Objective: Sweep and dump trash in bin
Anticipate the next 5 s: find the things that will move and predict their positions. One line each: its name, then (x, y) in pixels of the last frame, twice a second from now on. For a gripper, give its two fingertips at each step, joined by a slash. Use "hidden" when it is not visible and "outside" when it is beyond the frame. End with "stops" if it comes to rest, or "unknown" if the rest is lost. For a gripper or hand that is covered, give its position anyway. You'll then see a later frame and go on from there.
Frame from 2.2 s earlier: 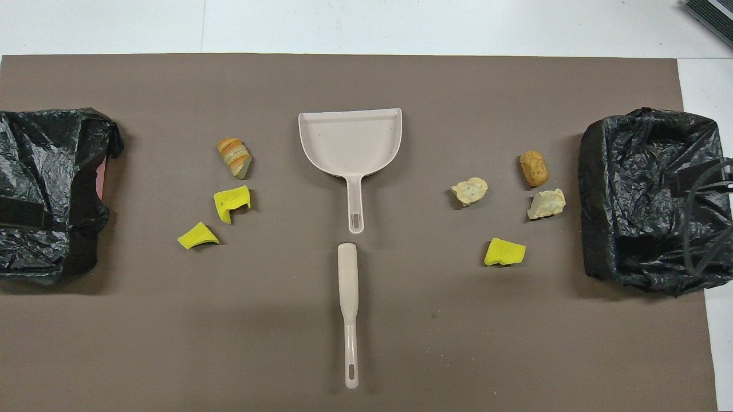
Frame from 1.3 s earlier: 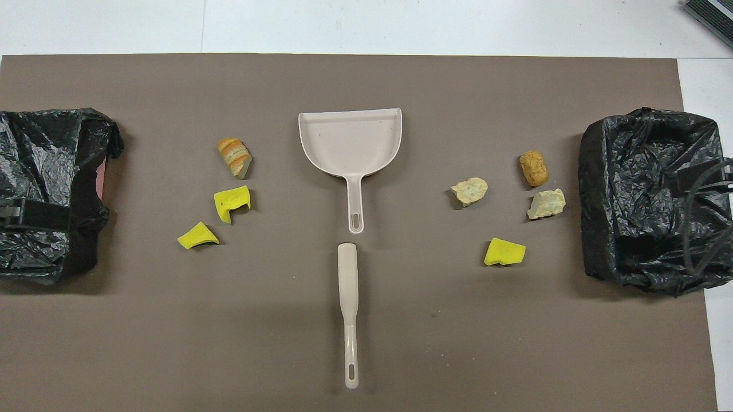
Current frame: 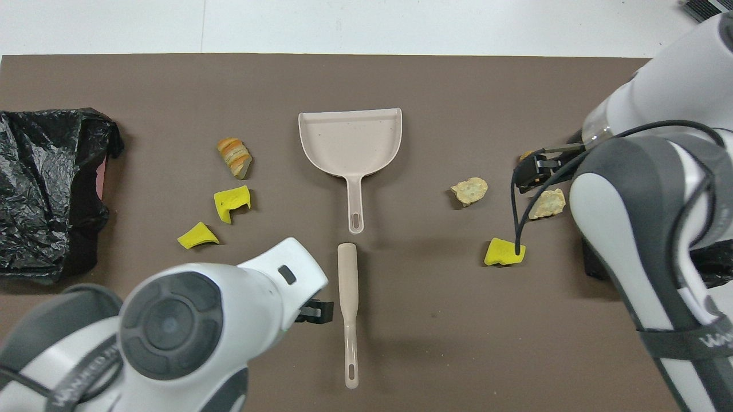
beige dustpan: (352, 151) (352, 151) (352, 151) (352, 151) (352, 151) (352, 150) (354, 145) (361, 137) (355, 156) (348, 196) (351, 216)
beige hand brush: (349, 311) (349, 311) (349, 311) (349, 311) (336, 311) (292, 305) (236, 286) (158, 257) (159, 263) (196, 267) (244, 254)
notched yellow sponge piece: (231, 203) (231, 203) (231, 203) (231, 203) (231, 203) (231, 203) (231, 203) (231, 203) (231, 203) (236, 202) (268, 190)
yellow sponge wedge: (198, 236) (198, 236) (198, 236) (198, 236) (198, 236) (198, 236) (198, 236) (198, 236) (200, 236) (222, 235) (271, 236)
left gripper: (333, 307)/(332, 318) (341, 322)/(336, 329) (350, 337)/(340, 341) (357, 351)/(344, 351) (343, 350)/(332, 350) (297, 340)/(287, 340) (241, 318)/(231, 319) (168, 288)/(158, 291) (170, 292)/(160, 295) (205, 294)/(195, 295) (250, 282)/(240, 282)
right gripper: (514, 174)/(519, 187) (457, 179)/(467, 187) (399, 183)/(416, 187) (344, 188)/(366, 188) (345, 201)/(365, 201) (349, 212)/(361, 212) (362, 205)/(373, 203) (398, 190)/(407, 184) (407, 196)/(413, 188) (411, 213)/(412, 203) (414, 214)/(413, 205)

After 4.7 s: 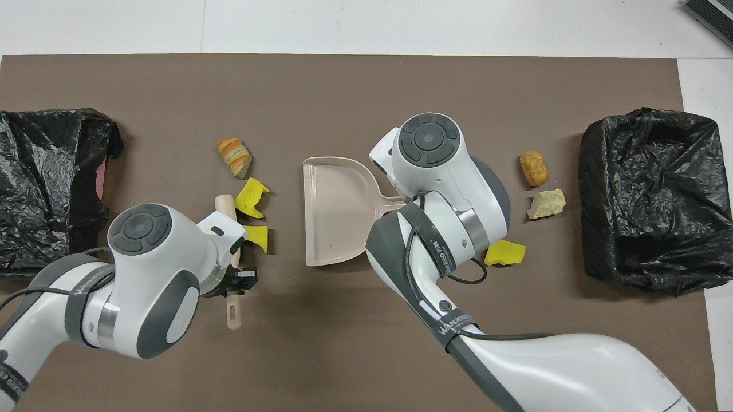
beige dustpan: (349, 211) (351, 218) (348, 220) (345, 220) (344, 221) (341, 218) (339, 217) (338, 217) (338, 216) (341, 215) (368, 199)
beige hand brush: (229, 259) (248, 252) (238, 247) (264, 253) (253, 232) (197, 161) (208, 159) (235, 185) (271, 229) (292, 242) (293, 255)
orange striped bread piece: (235, 157) (235, 157) (235, 157) (235, 157) (235, 157) (235, 157) (235, 160) (259, 183) (292, 216) (311, 229) (344, 221)
notched yellow sponge piece: (251, 198) (275, 187) (275, 186) (288, 183) (298, 181) (301, 175) (301, 175) (301, 174) (316, 184) (338, 190) (366, 177)
yellow sponge wedge: (255, 237) (277, 236) (276, 235) (304, 239) (324, 243) (322, 238) (320, 237) (320, 237) (320, 238) (329, 241) (367, 226)
left gripper: (237, 285)/(227, 286) (254, 280)/(244, 280) (242, 274)/(232, 274) (268, 282)/(258, 282) (252, 267)/(242, 266) (186, 198)/(177, 192) (194, 193)/(186, 187) (224, 219)/(215, 214) (265, 261)/(255, 258) (289, 274)/(279, 271) (291, 287)/(281, 286)
right gripper: (412, 212)/(412, 203) (414, 215)/(413, 206) (410, 217)/(409, 207) (407, 220)/(407, 211) (405, 222)/(405, 213) (403, 223)/(403, 214) (400, 224)/(400, 215) (400, 224)/(400, 215) (400, 224)/(400, 215) (404, 223)/(404, 214) (437, 207)/(437, 197)

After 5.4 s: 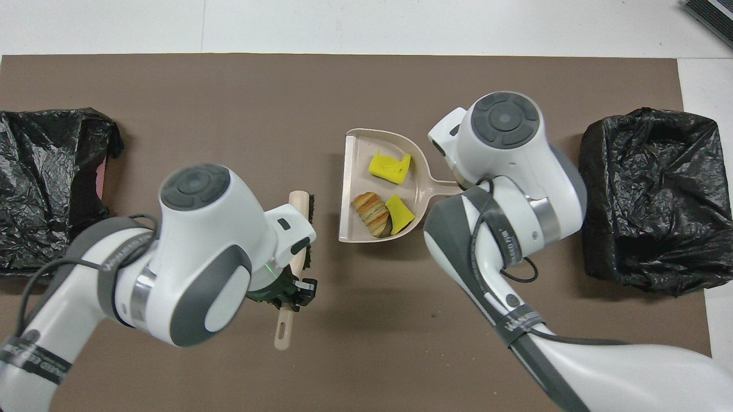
beige dustpan: (391, 187) (476, 171) (591, 154) (669, 155) (706, 172) (713, 167) (720, 163) (725, 156) (729, 147) (729, 143) (719, 138)
beige hand brush: (294, 265) (313, 291) (334, 319) stops
orange striped bread piece: (371, 214) (453, 200) (562, 184) (639, 184) (682, 197) (658, 193) (643, 191) (644, 195) stops
notched yellow sponge piece: (389, 167) (475, 152) (590, 136) (672, 139) (716, 156) (710, 153) (711, 150) (717, 144) (705, 141) (683, 146) (668, 143)
yellow sponge wedge: (399, 214) (483, 202) (595, 188) (671, 190) (718, 203) (697, 196) (690, 192) (700, 192) hidden hidden hidden
left gripper: (293, 299)/(283, 298) (316, 323)/(306, 322) (340, 349)/(330, 349) (337, 348)/(327, 348) (338, 344)/(328, 344) (344, 331)/(327, 331) (333, 303)/(320, 308) (279, 259)/(277, 272) (203, 231)/(201, 243) (125, 209)/(124, 221) (73, 204)/(72, 215)
right gripper: (464, 193)/(464, 183) (569, 184)/(570, 173) (685, 173)/(687, 161) outside outside outside outside outside outside outside outside

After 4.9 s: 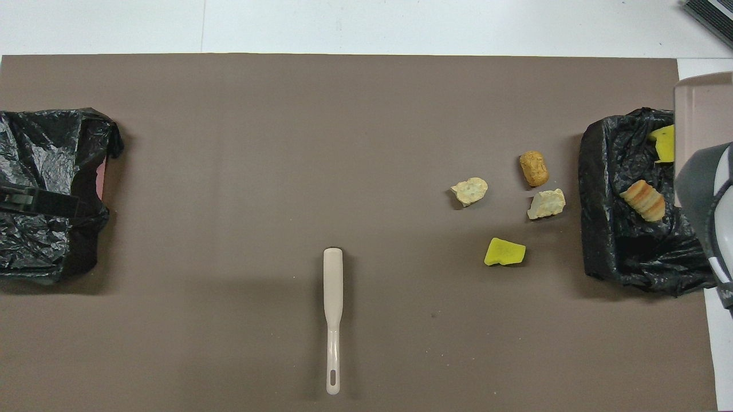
beige dustpan: (722, 137) (719, 135) (711, 133) (676, 125) (607, 105) (570, 112) (519, 120) (441, 133) (372, 131) (364, 136) (364, 136)
left gripper: (78, 201)/(77, 213) (65, 214)/(64, 225) (59, 223)/(58, 235) (54, 228)/(53, 239) stops
right gripper: outside outside outside outside (698, 168)/(707, 157) (628, 195)/(640, 187) (546, 197)/(560, 193) (444, 198)/(456, 197) (369, 188)/(380, 188) (359, 187)/(375, 187) (357, 202)/(380, 202)

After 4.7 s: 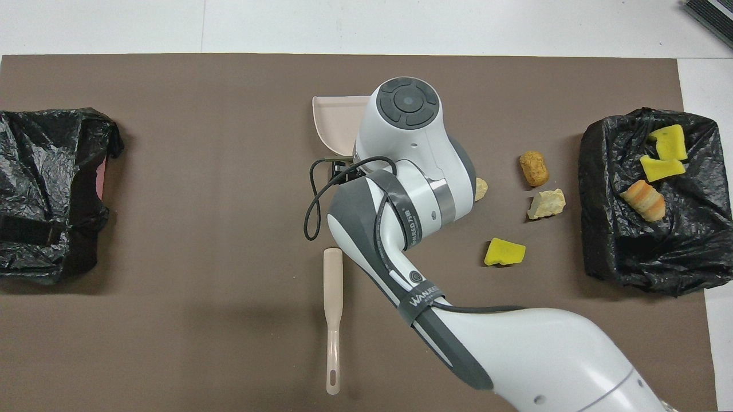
beige hand brush: (333, 317) (333, 317) (333, 317) (333, 317) (333, 317) (333, 317) (333, 317) (351, 320) (409, 322) (472, 285) (535, 248)
left gripper: (52, 228)/(50, 239) (52, 228)/(50, 239) (52, 228)/(50, 239) (85, 210)/(84, 222) (171, 161)/(171, 174) (315, 160)/(303, 165) (379, 176)/(356, 177) (380, 200)/(357, 200) (373, 200)/(363, 200) (364, 194)/(354, 192) (354, 187)/(345, 183)
right gripper: (354, 181)/(377, 181) (358, 214)/(381, 214) (342, 249)/(364, 249) (325, 302)/(348, 302) (321, 340)/(344, 340) (326, 349)/(341, 349) (328, 350)/(339, 350) (341, 347)/(352, 348) (400, 344)/(412, 346) (466, 308)/(477, 308) (532, 271)/(542, 270)

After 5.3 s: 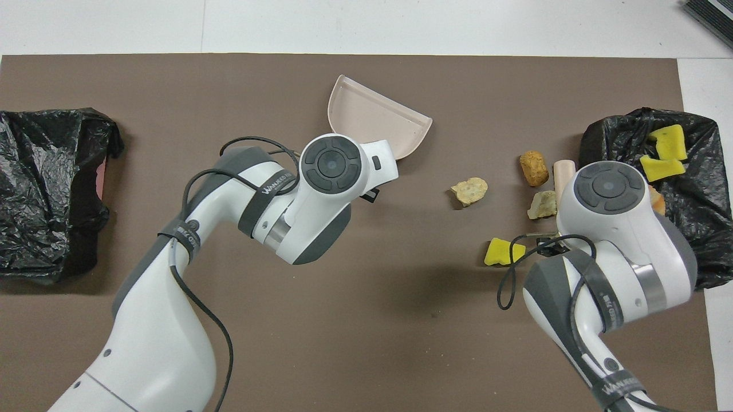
beige dustpan: (371, 127) (327, 143) (325, 149) (329, 189) (331, 200) (332, 200) (333, 201) (333, 205) stops
beige hand brush: (569, 228) (579, 219) (571, 218) (483, 214) (425, 216) (365, 222) (476, 223) (527, 252) (536, 300) (512, 295) (456, 252)
pale crusty bread piece: (470, 191) (470, 191) (467, 192) (431, 202) (384, 205) (319, 206) (316, 206) stops
brown nugget: (533, 168) (533, 168) (527, 168) (448, 167) (393, 170) (334, 174) (339, 174) (339, 178) stops
pale bread chunk: (546, 204) (546, 204) (541, 204) (463, 202) (403, 203) (337, 206) (336, 206) (336, 209) stops
yellow sponge block: (504, 252) (504, 252) (504, 252) hidden hidden (504, 252) hidden (504, 252) (504, 252) (489, 250) (436, 223)
left gripper: (349, 183)/(340, 179) (277, 177)/(271, 169) (272, 180)/(268, 170) (268, 209)/(265, 199) (268, 217)/(266, 208) stops
right gripper: (567, 251)/(577, 250) (580, 245)/(591, 243) (572, 245)/(582, 242) (485, 240)/(495, 238) (426, 243)/(436, 241) (365, 249)/(375, 247) (475, 243)/(487, 242) (524, 271)/(535, 271) (528, 323)/(540, 324) (502, 320)/(514, 321) (447, 274)/(458, 275)

